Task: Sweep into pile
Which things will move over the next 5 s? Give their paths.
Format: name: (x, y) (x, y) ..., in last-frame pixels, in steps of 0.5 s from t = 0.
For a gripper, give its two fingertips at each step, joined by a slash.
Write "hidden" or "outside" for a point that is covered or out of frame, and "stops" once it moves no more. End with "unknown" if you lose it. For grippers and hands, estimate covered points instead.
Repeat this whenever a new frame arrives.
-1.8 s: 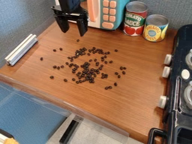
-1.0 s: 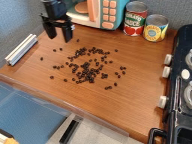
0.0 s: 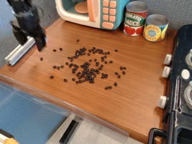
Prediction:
silver aluminium bar: (21, 50) (21, 50) (21, 50) (21, 50) (22, 50) (32, 48) (61, 42) (89, 49) (116, 56) (123, 68) (119, 75)
black robot gripper: (22, 45)/(40, 51) (14, 43)/(32, 48) (14, 47)/(30, 51) (13, 50)/(28, 54) (15, 52)/(23, 54) (24, 48)/(33, 51) (53, 44)/(62, 46) (82, 51)/(92, 52) (111, 58)/(122, 59) (117, 70)/(129, 71) (113, 78)/(124, 79)

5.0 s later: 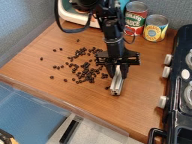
silver aluminium bar: (119, 75) (106, 69) (93, 63) (79, 60) (64, 57) (82, 48) (122, 48) (132, 55) (137, 59) (112, 56) (92, 53)
dark coffee beans: (88, 66) (85, 65) (82, 65) (76, 65) (66, 63) (65, 63) (65, 63) (65, 63) (65, 63) (64, 63) (62, 63)
black robot gripper: (113, 78)/(124, 79) (100, 72)/(111, 72) (88, 66)/(98, 66) (74, 62)/(84, 61) (59, 60)/(69, 58) (78, 51)/(89, 49) (118, 51)/(129, 50) (127, 57)/(138, 56) (132, 61)/(144, 60) (107, 58)/(118, 57) (88, 56)/(98, 54)

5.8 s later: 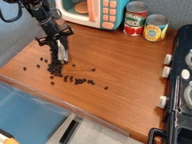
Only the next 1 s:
silver aluminium bar: (61, 50) (72, 39) (97, 43)
black robot gripper: (56, 52)/(67, 50) (68, 43)/(79, 40) (92, 48)/(104, 45)

